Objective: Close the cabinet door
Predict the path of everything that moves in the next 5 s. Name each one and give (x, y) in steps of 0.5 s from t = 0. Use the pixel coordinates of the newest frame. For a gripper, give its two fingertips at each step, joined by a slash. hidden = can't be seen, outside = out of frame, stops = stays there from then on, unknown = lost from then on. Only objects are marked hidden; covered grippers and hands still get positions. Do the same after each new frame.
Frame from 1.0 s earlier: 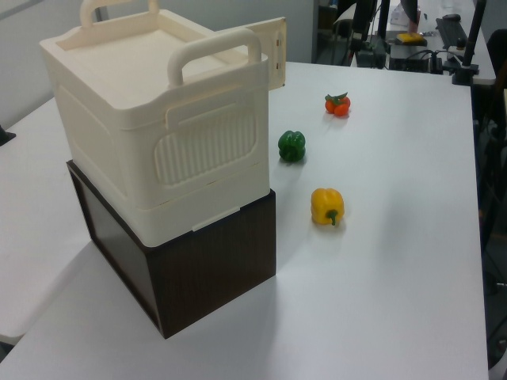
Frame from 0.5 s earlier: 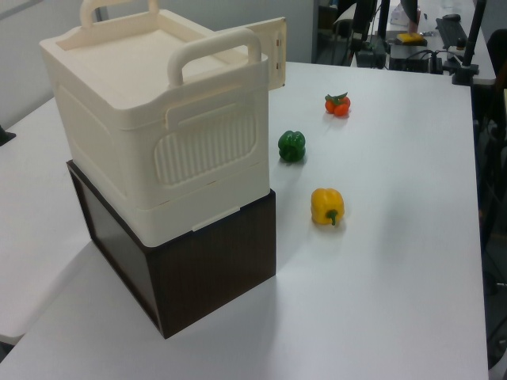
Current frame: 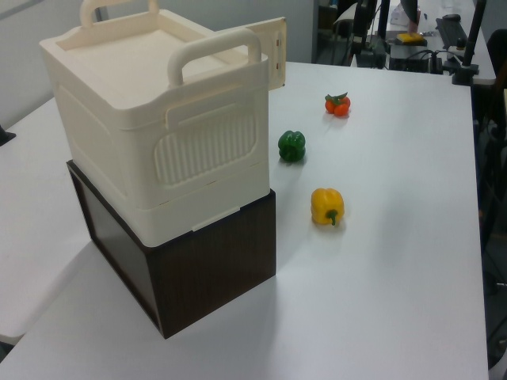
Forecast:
cream plastic cabinet door: (253, 61) (253, 61) (253, 61) (253, 61) (253, 61) (254, 62) (264, 73) (263, 82) (247, 96) hidden hidden
black robot gripper: (355, 51)/(359, 47) (350, 53)/(354, 49) (309, 36)/(314, 33) (285, 20)/(283, 16) (262, 29)/(261, 25) (258, 46)/(256, 42) (254, 58)/(253, 55) (255, 70)/(254, 66) (258, 97)/(257, 93) (252, 104)/(251, 99) (254, 108)/(253, 104)

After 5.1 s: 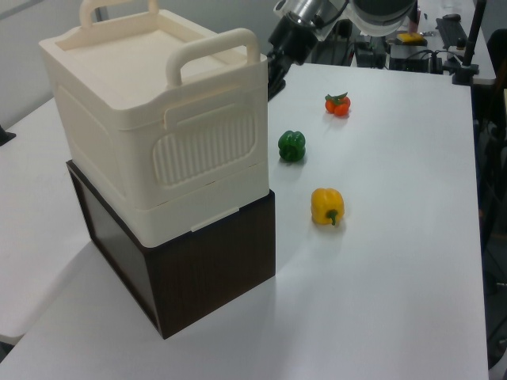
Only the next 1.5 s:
black robot gripper: (254, 109)/(253, 104) (298, 109)/(301, 105) (335, 82)/(340, 78) (351, 65)/(355, 61)

